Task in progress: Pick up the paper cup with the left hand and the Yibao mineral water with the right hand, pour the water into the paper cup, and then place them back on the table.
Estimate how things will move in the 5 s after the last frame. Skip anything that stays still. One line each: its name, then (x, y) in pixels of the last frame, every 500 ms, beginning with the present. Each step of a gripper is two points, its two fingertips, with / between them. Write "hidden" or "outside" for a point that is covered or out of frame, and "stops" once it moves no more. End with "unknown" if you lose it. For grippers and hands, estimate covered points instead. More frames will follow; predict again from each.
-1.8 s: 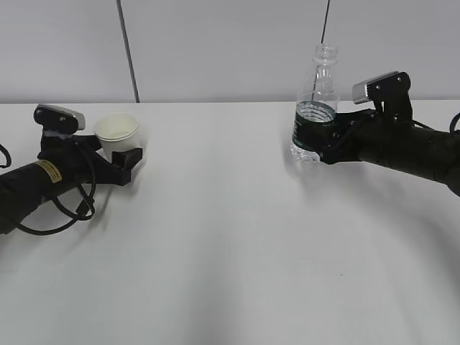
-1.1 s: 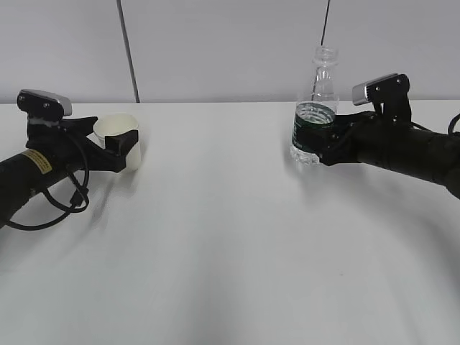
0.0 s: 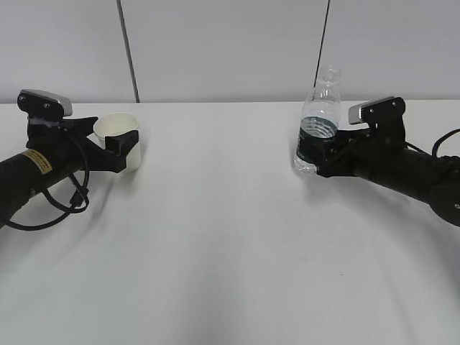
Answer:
clear water bottle with green label: (318, 126) (319, 129) (320, 132) (320, 135) stops
robot's left gripper: (105, 126)/(132, 135) (107, 127)/(133, 136) (108, 127)/(134, 137) (104, 126)/(131, 134) (103, 123)/(131, 131) (103, 123)/(131, 131) (103, 123)/(131, 131) (105, 123)/(132, 132) (103, 113)/(131, 123) (98, 103)/(127, 112) (98, 103)/(127, 112)
robot's right gripper: (307, 145)/(328, 138) (309, 152)/(330, 146) (309, 153)/(330, 147) (309, 153)/(330, 147) (306, 154)/(331, 147) (305, 155)/(330, 147) (306, 145)/(332, 136) (310, 125)/(337, 116) (311, 119)/(339, 109) (312, 112)/(340, 103) (315, 101)/(343, 92)

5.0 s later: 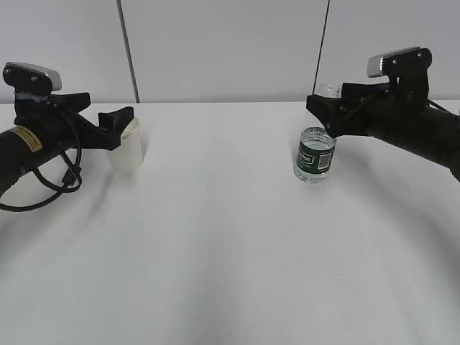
robot's left gripper: (98, 102)/(127, 112) (96, 95)/(125, 104) (88, 81)/(119, 91) (74, 81)/(107, 89) (44, 74)/(80, 79) outside/(24, 102) outside/(12, 177) outside outside outside outside
robot's right gripper: (314, 103)/(343, 94) (318, 90)/(348, 80) (327, 74)/(359, 64) (341, 63)/(375, 53) (366, 47)/(403, 41) (408, 45)/(451, 41) outside outside (457, 150)/outside outside outside

